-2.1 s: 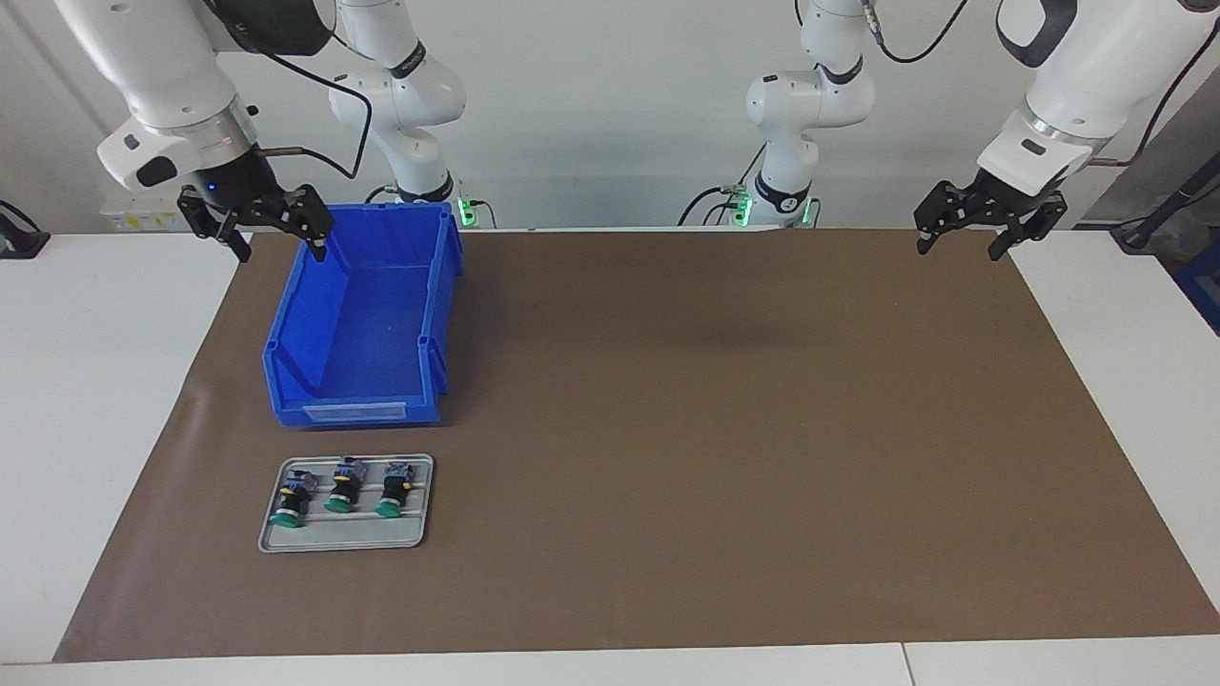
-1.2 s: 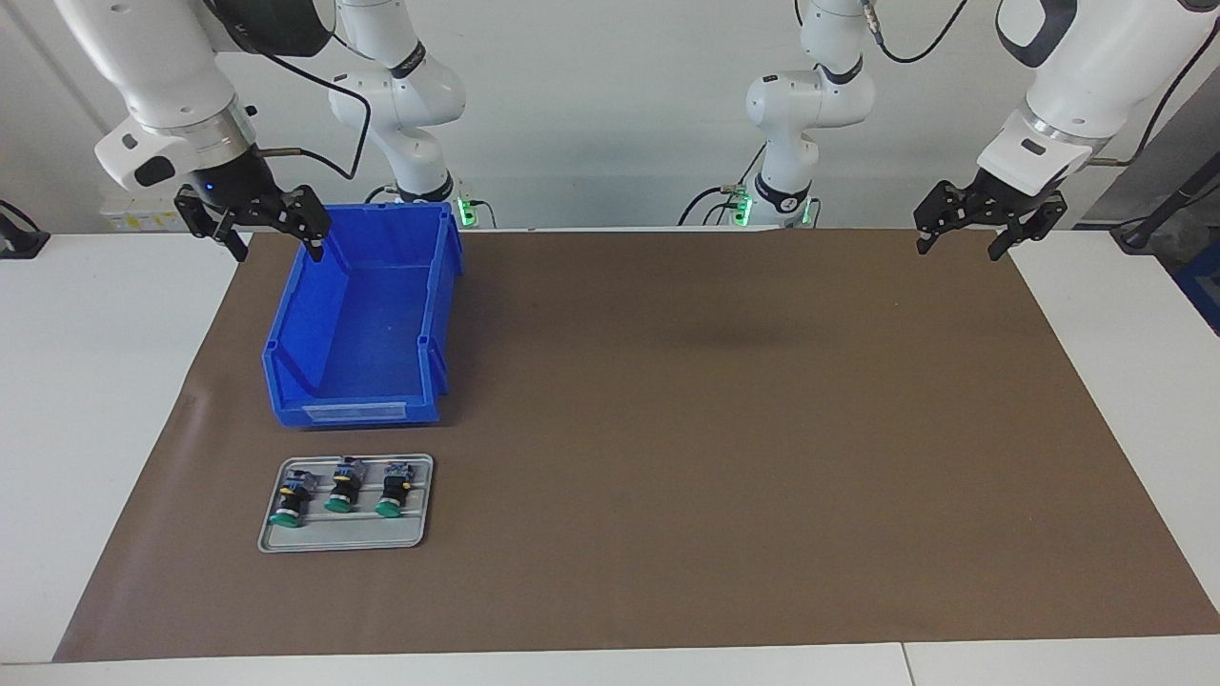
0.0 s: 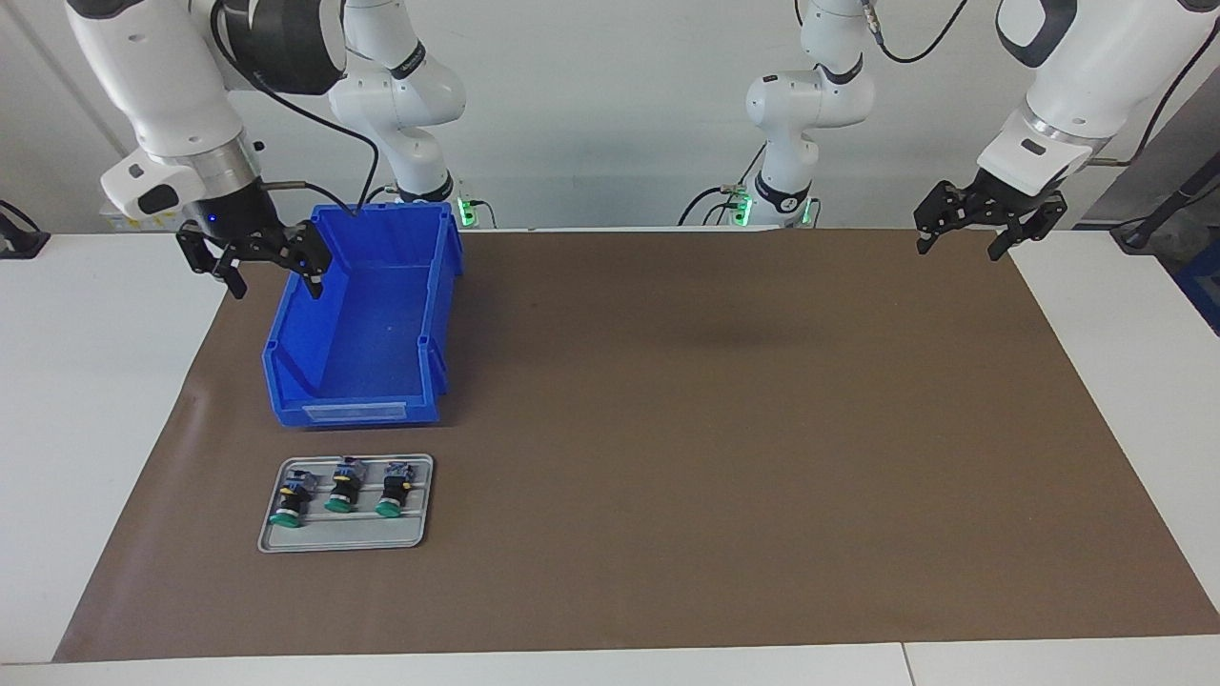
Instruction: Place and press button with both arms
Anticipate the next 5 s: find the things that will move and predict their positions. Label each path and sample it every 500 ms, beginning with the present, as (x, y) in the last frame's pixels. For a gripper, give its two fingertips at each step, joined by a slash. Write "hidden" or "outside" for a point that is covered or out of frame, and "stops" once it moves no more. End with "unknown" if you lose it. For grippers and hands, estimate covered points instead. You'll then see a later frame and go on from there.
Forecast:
green-capped push button: (345, 486) (345, 486) (345, 486) (345, 486) (345, 486) (345, 486) (337, 483) (317, 476) (384, 451) (540, 401) (588, 385)
robot's right gripper: (248, 316)/(319, 316) (288, 439)/(354, 438) (300, 471)/(358, 473) (306, 473)/(362, 475) (314, 478)/(361, 480) (320, 480)/(360, 481) (331, 484)/(351, 485) (314, 464)/(336, 468) (433, 428)/(447, 441) (581, 380)/(586, 396) (655, 362)/(656, 376)

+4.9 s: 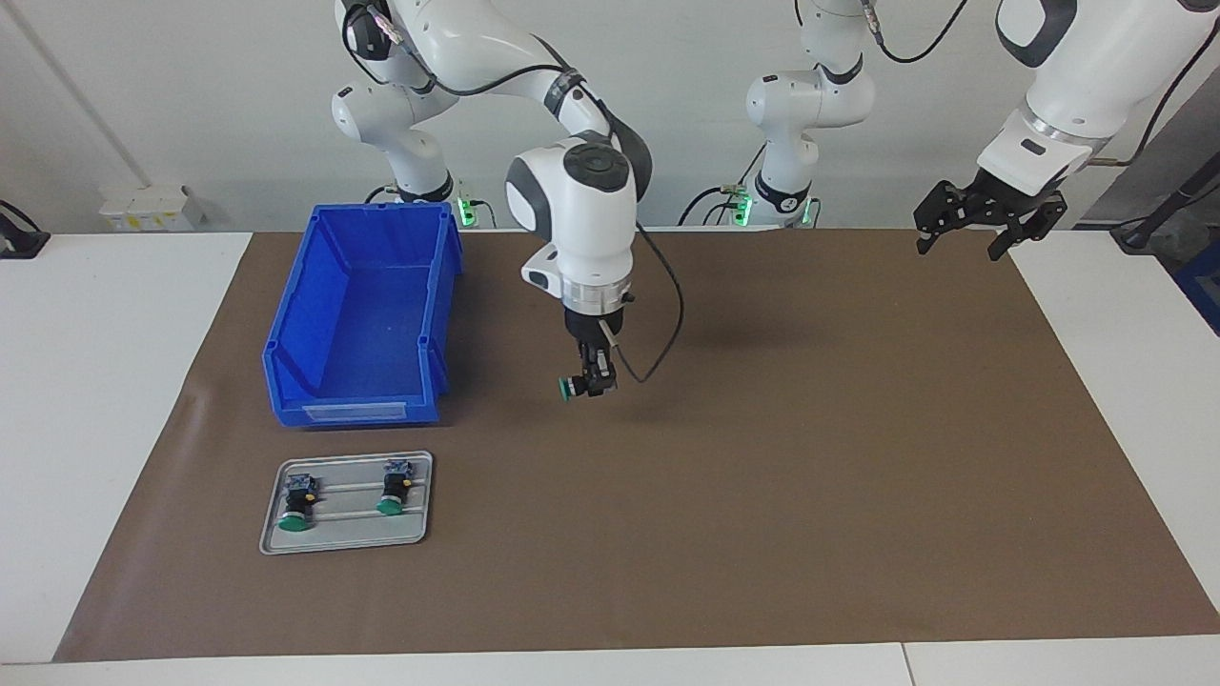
green-capped push button: (581, 385) (618, 386) (655, 387) (661, 387) (661, 387) (661, 387) (661, 387) (661, 387) (661, 387) (665, 389) (695, 394)
robot's left gripper: (927, 248)/(994, 252) (927, 248)/(994, 252) (927, 248)/(994, 252) (924, 248)/(992, 253) (844, 269)/(910, 290) (762, 264)/(805, 305) (682, 316)/(705, 359) (647, 356)/(662, 399) (637, 360)/(651, 400) (645, 381)/(651, 399) (673, 389)/(685, 407)
robot's right gripper: (650, 360)/(651, 374) (666, 378)/(667, 391) (668, 382)/(670, 396) (638, 363)/(656, 399) (535, 348)/(566, 384) (360, 331)/(412, 356) (242, 256)/(309, 268) (249, 252)/(315, 260) (250, 246)/(317, 253) stops

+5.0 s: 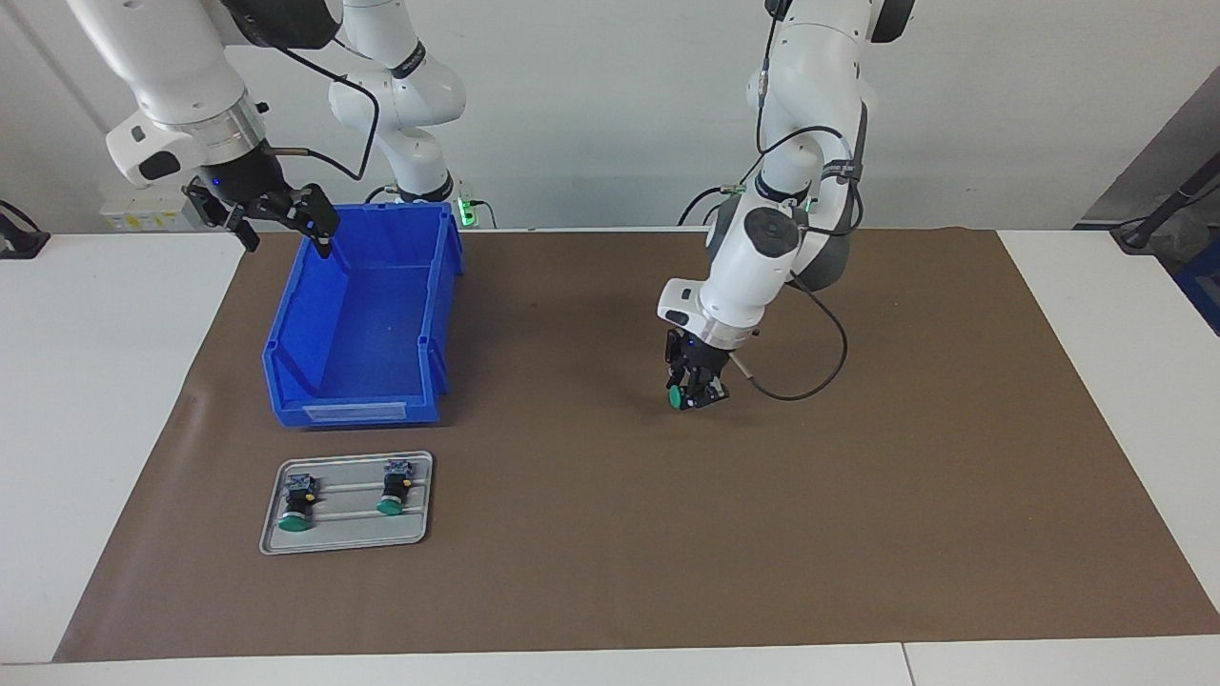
green-capped push button: (694, 394) (717, 391) (735, 381) (745, 363) (751, 348) (752, 350) stops
robot's left gripper: (672, 389)/(683, 407) (700, 383)/(712, 402) (723, 375)/(736, 393) (740, 348)/(752, 366) (745, 334)/(757, 351) (743, 330)/(760, 354) (754, 332)/(771, 358) (790, 334)/(804, 359) (842, 320)/(854, 339) (878, 322)/(879, 322) (856, 332)/(857, 332)

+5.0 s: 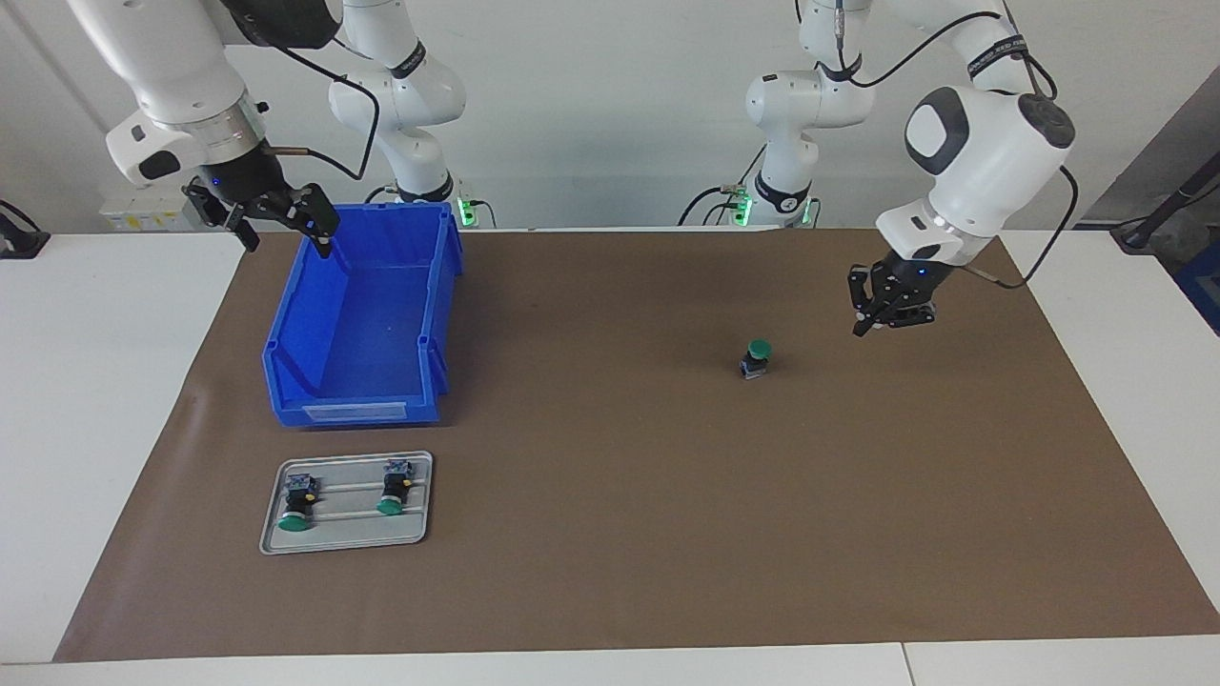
robot's left gripper: (858, 331)/(859, 331) (803, 330)/(803, 330) (761, 341)/(762, 341) (758, 346)/(758, 346) (816, 336)/(819, 337) (896, 298)/(946, 297) (954, 261)/(1017, 260) (944, 257)/(1008, 257) (926, 242)/(988, 242) (928, 242)/(990, 241) (940, 241)/(1001, 239)

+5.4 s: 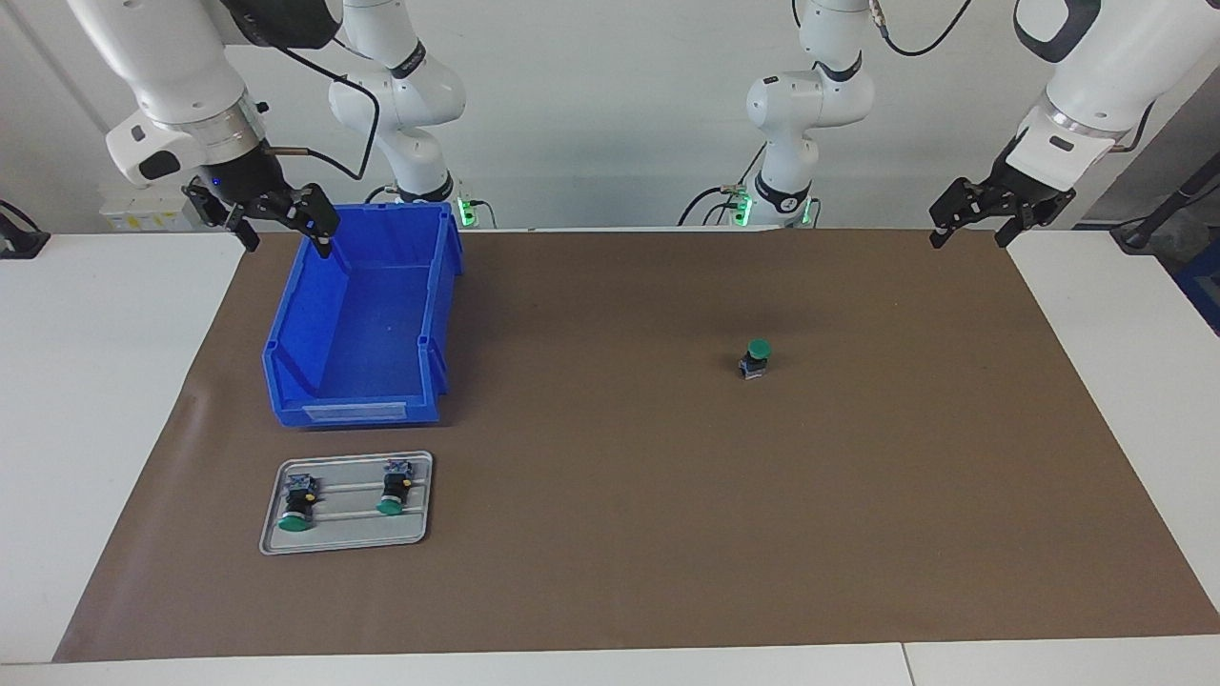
green-capped push button: (755, 358) (755, 358) (755, 358) (755, 358) (755, 358) (755, 358) (755, 358) (755, 358) (755, 358) (747, 357) (728, 354)
robot's right gripper: (256, 245)/(324, 252) (256, 245)/(324, 252) (256, 245)/(324, 252) (256, 245)/(324, 252) (379, 265)/(445, 262) (585, 298)/(644, 296) (708, 319)/(763, 321) (738, 349)/(791, 348) (735, 362)/(783, 360) (748, 364)/(774, 363) (749, 357)/(774, 357)

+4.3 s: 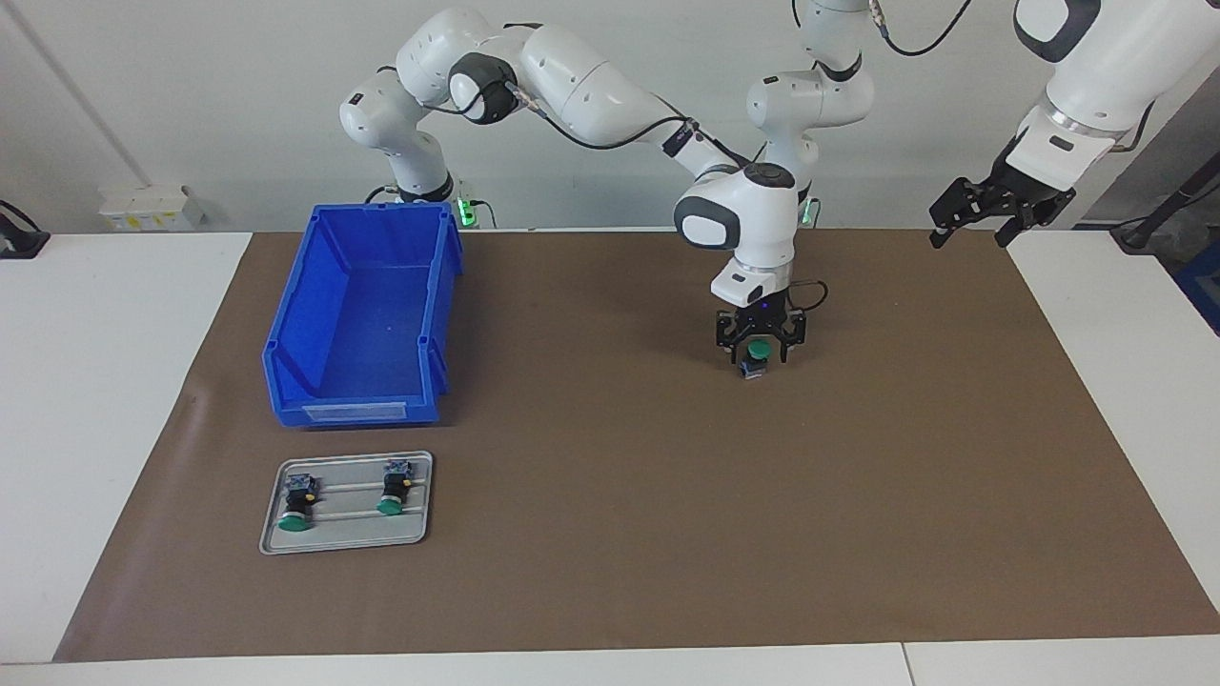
green-capped push button: (755, 358) (736, 355) (717, 353) (592, 335) (435, 326) (410, 332) (393, 338) (376, 345) (367, 363) (362, 373) (362, 373)
robot's right gripper: (740, 363)/(781, 362) (748, 362)/(773, 362) (707, 357)/(734, 358) (533, 333)/(562, 332) (386, 333)/(413, 328) (366, 334)/(389, 329) (368, 335)/(390, 330) (371, 347)/(393, 342) (372, 347)/(398, 341) (337, 336)/(389, 328) (278, 305)/(340, 305)

